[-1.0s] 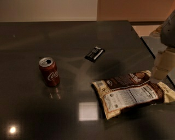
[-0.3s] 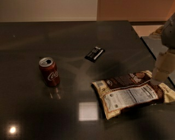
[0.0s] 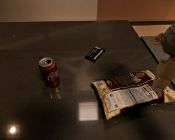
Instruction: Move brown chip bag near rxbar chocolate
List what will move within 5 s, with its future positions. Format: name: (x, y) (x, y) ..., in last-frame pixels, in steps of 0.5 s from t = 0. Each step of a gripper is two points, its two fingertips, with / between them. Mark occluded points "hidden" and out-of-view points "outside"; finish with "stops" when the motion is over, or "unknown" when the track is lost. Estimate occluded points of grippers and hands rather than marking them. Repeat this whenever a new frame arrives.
brown chip bag: (131, 93) (131, 93) (131, 93) (131, 93) (131, 93) (131, 90) (132, 87) (126, 79) (121, 69) (118, 61) (117, 56)
robot gripper: (150, 41)/(157, 90) (144, 53)/(156, 101) (141, 61)/(155, 106) (139, 66)/(153, 108) (137, 72)/(152, 110) (139, 75)/(147, 98) (141, 78)/(142, 86) (135, 67)/(138, 73) (129, 56)/(132, 61) (124, 48)/(127, 53) (122, 43)/(125, 48)

